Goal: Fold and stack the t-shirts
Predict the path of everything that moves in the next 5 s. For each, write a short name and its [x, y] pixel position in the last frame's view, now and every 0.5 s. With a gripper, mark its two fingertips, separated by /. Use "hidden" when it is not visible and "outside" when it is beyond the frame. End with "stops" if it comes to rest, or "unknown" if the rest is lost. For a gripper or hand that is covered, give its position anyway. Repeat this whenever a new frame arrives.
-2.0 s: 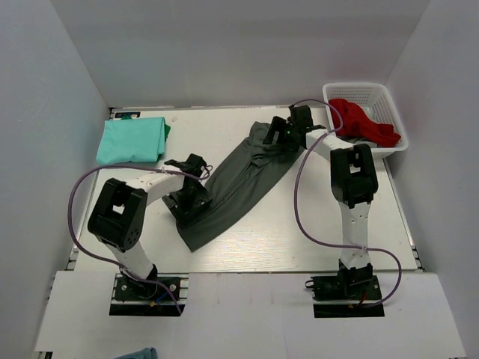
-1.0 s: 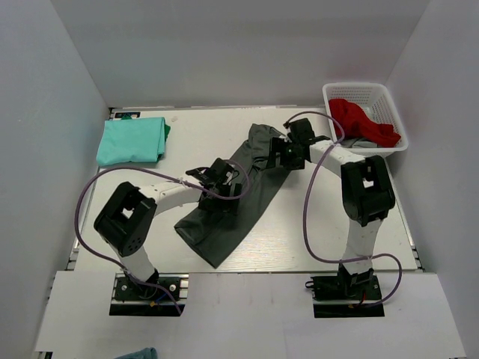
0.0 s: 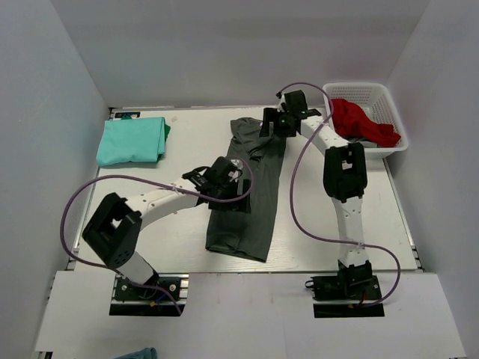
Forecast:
dark grey t-shirt: [249, 189] [249, 189] [250, 183] [251, 173] [251, 173] [251, 173] [249, 171] [247, 169] [246, 165] [246, 158] [246, 156]
robot's left gripper: [227, 209]/[250, 211] [221, 198]/[245, 199] [198, 227]/[222, 225] [203, 230]/[226, 230] [210, 229]/[225, 230] [223, 229]/[225, 229] [223, 235]/[223, 235] [223, 237]/[223, 237] [229, 197]/[229, 197] [225, 166]/[225, 166] [226, 160]/[226, 160]
robot's right gripper: [260, 134]/[278, 134] [253, 164]/[274, 163] [248, 173]/[269, 172] [248, 164]/[268, 163] [267, 202]/[287, 202] [267, 231]/[282, 233] [274, 236]/[274, 236] [271, 235]/[271, 235] [268, 193]/[268, 193] [269, 159]/[269, 159] [268, 153]/[268, 153]

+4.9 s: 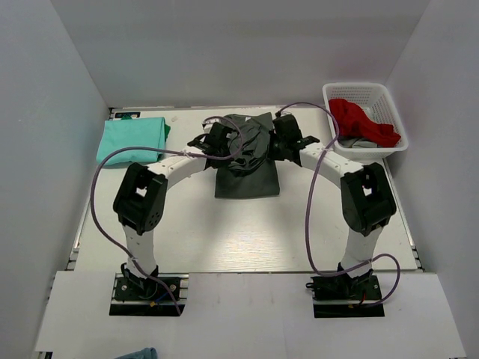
robot's left gripper: [226, 161]/[226, 161] [204, 141]/[225, 132] [198, 157]/[220, 152] [206, 156]/[220, 153] [214, 153]/[215, 153] [215, 153]/[215, 153] [221, 140]/[221, 140] [222, 147]/[222, 147] [210, 145]/[229, 143] [199, 179]/[221, 174] [211, 183]/[218, 181]
robot's right gripper: [268, 154]/[268, 154] [259, 137]/[277, 140] [257, 156]/[275, 155] [256, 145]/[269, 142] [260, 145]/[265, 144] [266, 148]/[266, 148] [269, 138]/[269, 138] [275, 146]/[275, 146] [265, 141]/[282, 141] [268, 171]/[286, 173] [262, 184]/[277, 188]

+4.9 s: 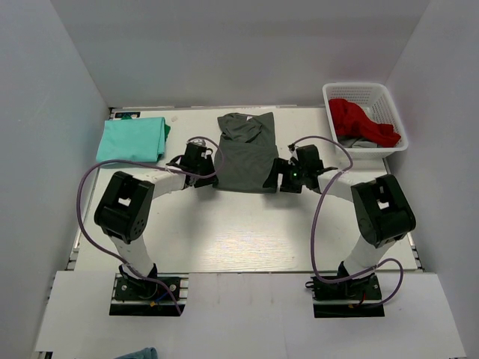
dark grey t-shirt: [246, 154] [246, 154] [246, 154] [246, 154] [244, 167] [245, 187] [246, 199] [245, 195] [245, 188] [245, 180] [247, 174]
robot's left gripper: [208, 182]/[218, 180] [212, 183]/[219, 181] [210, 186]/[218, 184] [215, 185]/[215, 185] [214, 191]/[214, 191] [215, 224]/[215, 224] [213, 213]/[213, 213] [208, 184]/[208, 184] [209, 169]/[209, 169] [210, 154]/[210, 154] [213, 149]/[216, 148]
robot's right gripper: [264, 186]/[280, 189] [262, 185]/[273, 188] [262, 188]/[275, 191] [269, 193]/[273, 194] [273, 195]/[273, 195] [280, 224]/[280, 224] [280, 210]/[280, 210] [278, 185]/[278, 185] [279, 172]/[279, 172] [277, 159]/[277, 159] [277, 151]/[277, 151]

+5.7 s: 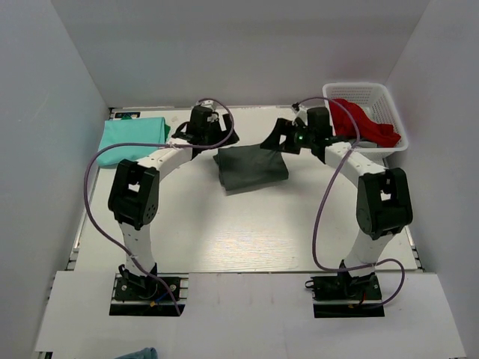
dark grey t-shirt: [251, 167] [251, 172] [249, 191] [249, 198] [247, 193] [246, 191] [246, 190] [248, 190] [242, 185] [215, 165] [178, 137]
robot's left gripper: [218, 143]/[239, 138] [219, 159]/[238, 154] [208, 182]/[228, 177] [213, 176]/[233, 170] [214, 183]/[234, 178] [204, 161]/[226, 155] [206, 197]/[228, 189] [220, 195]/[225, 193] [218, 182]/[220, 181] [195, 149]/[196, 150] [164, 123]/[166, 124]
robot's right gripper: [261, 146]/[276, 148] [256, 171]/[267, 177] [253, 201]/[267, 203] [252, 166]/[268, 169] [250, 161]/[262, 167] [259, 151]/[274, 153] [268, 165]/[285, 168] [271, 166]/[288, 169] [278, 167]/[297, 169] [288, 163]/[309, 165] [285, 171]/[306, 173]

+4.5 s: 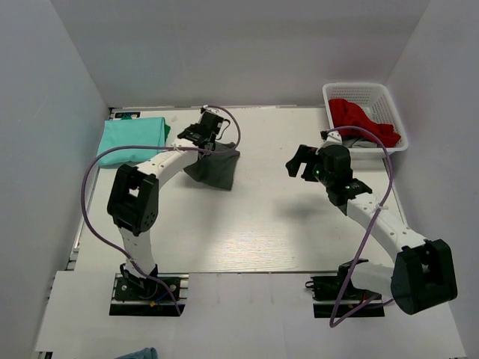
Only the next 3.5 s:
dark grey t-shirt: [214, 165] [177, 137] [159, 122] [151, 125] [142, 133] [137, 135] stops
robot's left gripper: [192, 147]/[194, 148] [162, 121]/[164, 122] [145, 102]/[146, 102] [135, 106]/[137, 106] [122, 117]/[124, 117] [94, 118]/[117, 122] [108, 116]/[133, 109] [174, 180]/[194, 175]
robot's right gripper: [288, 163]/[309, 166] [285, 171]/[306, 173] [283, 174]/[304, 177] [281, 173]/[301, 176] [278, 175]/[298, 178] [277, 177]/[297, 180] [278, 167]/[298, 169] [286, 190]/[305, 192]

